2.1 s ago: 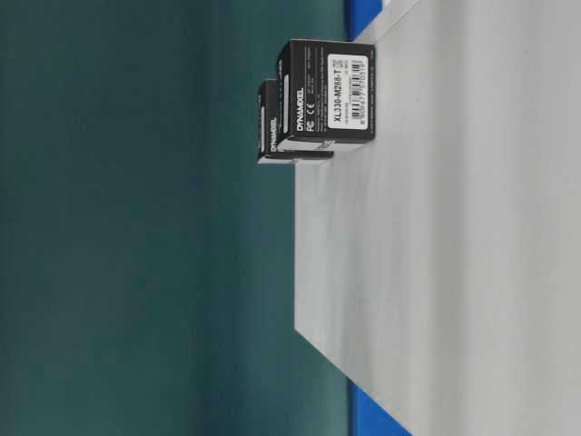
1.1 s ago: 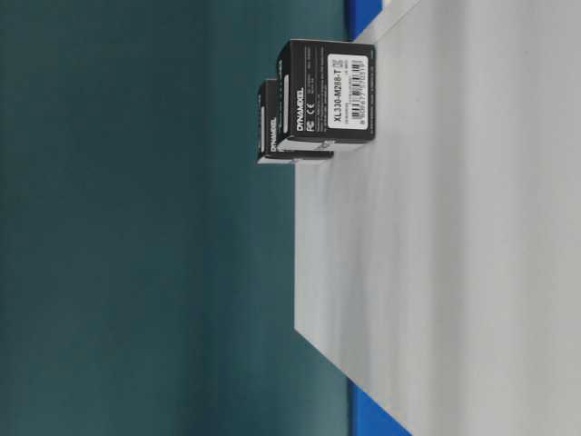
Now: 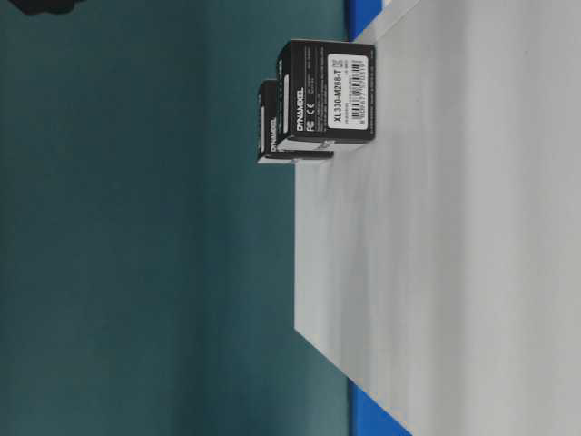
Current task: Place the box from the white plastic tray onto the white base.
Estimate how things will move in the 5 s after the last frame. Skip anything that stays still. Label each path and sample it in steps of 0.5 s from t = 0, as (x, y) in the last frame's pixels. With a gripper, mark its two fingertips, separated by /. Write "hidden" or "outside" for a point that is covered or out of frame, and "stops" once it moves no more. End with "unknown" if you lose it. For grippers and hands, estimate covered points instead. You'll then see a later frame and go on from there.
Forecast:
black Dynamixel box: hidden hidden hidden hidden hidden hidden hidden hidden hidden (162, 4) (235, 25)

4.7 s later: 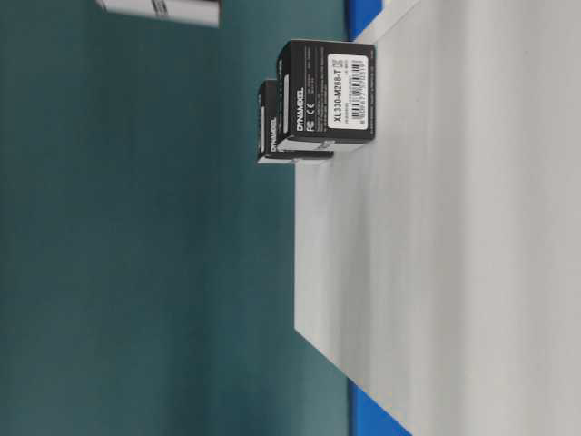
black Dynamixel box: (162, 4) (278, 37) (321, 48) (365, 58) (368, 56) (371, 55) stops
black robot gripper: outside (292, 2)/(272, 38) (339, 21)/(313, 55) (386, 39)/(354, 73) (392, 37)/(359, 72) (398, 36)/(363, 71) (407, 35)/(366, 72) (396, 40)/(344, 82) (280, 40)/(257, 76) (172, 0)/(163, 31) outside

